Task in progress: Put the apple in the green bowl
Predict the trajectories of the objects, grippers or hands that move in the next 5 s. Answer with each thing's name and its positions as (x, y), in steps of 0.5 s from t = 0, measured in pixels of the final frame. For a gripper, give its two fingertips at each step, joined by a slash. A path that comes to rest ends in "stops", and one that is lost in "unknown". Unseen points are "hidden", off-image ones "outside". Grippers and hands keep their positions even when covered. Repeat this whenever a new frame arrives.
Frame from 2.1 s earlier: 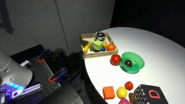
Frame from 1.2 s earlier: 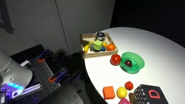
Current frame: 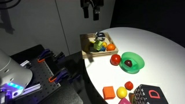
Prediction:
gripper: (95, 21)/(87, 19) (98, 34)/(92, 28) (103, 49)/(96, 41) (105, 58)/(101, 49) (108, 61)/(107, 52) (112, 59)/(114, 50) (113, 53)/(116, 45) (113, 53)/(117, 45) (114, 54)/(117, 46) (115, 56)/(118, 48) (112, 59)/(116, 51)

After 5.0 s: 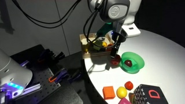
gripper: (112, 59)/(116, 51) (112, 61)/(116, 53) (114, 60)/(118, 53) (116, 61)/(119, 53) (115, 60)/(119, 53) (115, 60)/(119, 53) (115, 61)/(118, 53) (114, 61)/(118, 54) (114, 62)/(117, 54) (114, 62)/(117, 55) (114, 63)/(117, 57)

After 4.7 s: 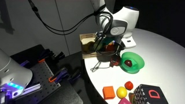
red apple: (115, 60) (116, 60) (116, 59) (117, 57) (119, 55) (121, 53) (125, 55) (128, 56) stops
dark plum: (128, 63) (129, 63) (129, 64) (129, 64) (129, 64) (129, 64) (129, 64) (130, 64) (132, 66) stops
gripper: (114, 63)/(117, 55) (114, 63)/(117, 57) (114, 62)/(117, 56) (115, 60)/(118, 54) (117, 56)/(119, 50) (120, 56)/(122, 50) (123, 58)/(125, 52) (127, 60)/(130, 53) (129, 60)/(133, 53) (130, 59)/(134, 52) (129, 55)/(133, 47)

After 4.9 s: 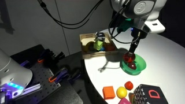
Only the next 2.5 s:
gripper: (130, 56)/(133, 48) (126, 51)/(128, 43) (122, 47)/(122, 39) (120, 44)/(116, 36) (117, 40)/(111, 32) (113, 33)/(105, 25)

